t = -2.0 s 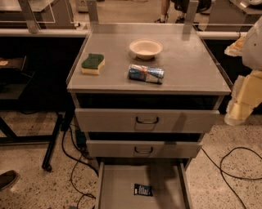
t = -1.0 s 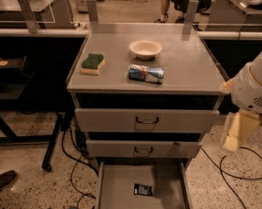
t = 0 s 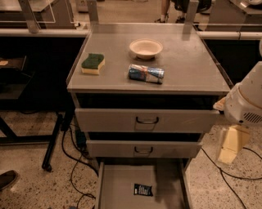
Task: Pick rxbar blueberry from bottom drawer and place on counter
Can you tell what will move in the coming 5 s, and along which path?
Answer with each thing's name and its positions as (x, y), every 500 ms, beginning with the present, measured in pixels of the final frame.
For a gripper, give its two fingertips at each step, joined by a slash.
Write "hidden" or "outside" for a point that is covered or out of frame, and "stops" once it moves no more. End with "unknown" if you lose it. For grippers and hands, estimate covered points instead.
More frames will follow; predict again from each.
robot gripper: (213, 107)/(221, 165) (209, 128)/(214, 180) (206, 139)/(211, 188) (204, 146)/(209, 193) (201, 153)/(208, 197) (198, 159)/(205, 202) (194, 160)/(202, 203) (192, 163)/(200, 203) (192, 163)/(198, 204) (189, 165)/(195, 206) (184, 169)/(190, 207)

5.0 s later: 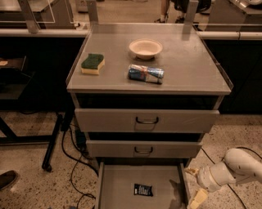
robot gripper: (184, 169)/(190, 207) (183, 171)/(187, 207) (181, 173)/(185, 207) (181, 171)/(181, 207) (181, 170)/(180, 207) (176, 170)/(175, 207) (172, 171)/(170, 207) (171, 172)/(168, 207) (165, 173)/(160, 207) (164, 173)/(157, 206) (159, 173)/(151, 205)

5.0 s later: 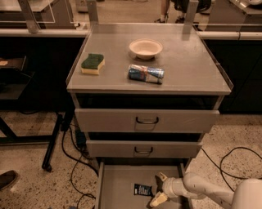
robot gripper: (159, 173)/(151, 205) (157, 173)/(149, 205) (155, 173)/(147, 205) (153, 173)/(145, 205) (152, 173)/(144, 205) (150, 174)/(143, 205) (150, 174)/(143, 205) (147, 177)/(142, 198) (147, 178)/(144, 189) stops

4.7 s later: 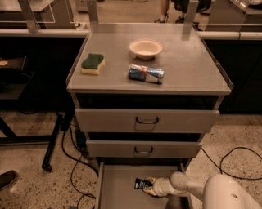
dark blue snack bar: (144, 185) (144, 186) (146, 187) (149, 189) (151, 193) (158, 186) (166, 180) (167, 176) (169, 167) (170, 161) (175, 157)
robot gripper: (146, 179)/(143, 189) (146, 180)/(143, 190) (149, 181)/(145, 192) (153, 183)/(148, 195) (155, 187)/(150, 199) (163, 181)/(157, 193) (171, 175)/(165, 187) (172, 170)/(165, 182) (174, 162)/(167, 174) (175, 155)/(168, 168) (180, 151)/(173, 164)

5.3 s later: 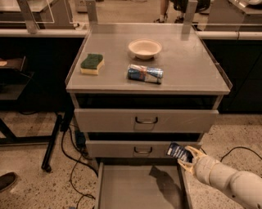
dark blue snack bar: (180, 153) (189, 143) (189, 137) (199, 121) (213, 106) (215, 92) (217, 78) (212, 73) (207, 64) (206, 66) (205, 67)
robot gripper: (186, 147)/(178, 161) (196, 137)/(187, 151) (196, 131)/(186, 145) (207, 115)/(196, 129) (222, 100)/(209, 114) (224, 86)/(211, 101) (226, 72)/(212, 87) (221, 66)/(208, 81) (215, 58)/(203, 73) (213, 58)/(202, 73) (211, 59)/(201, 74)

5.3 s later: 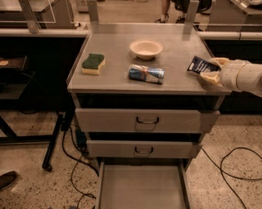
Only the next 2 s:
dark blue snack bar: (204, 67) (200, 70) (196, 73) stops
robot gripper: (209, 60)/(200, 74) (205, 63)/(197, 77) (201, 67)/(194, 80) stops

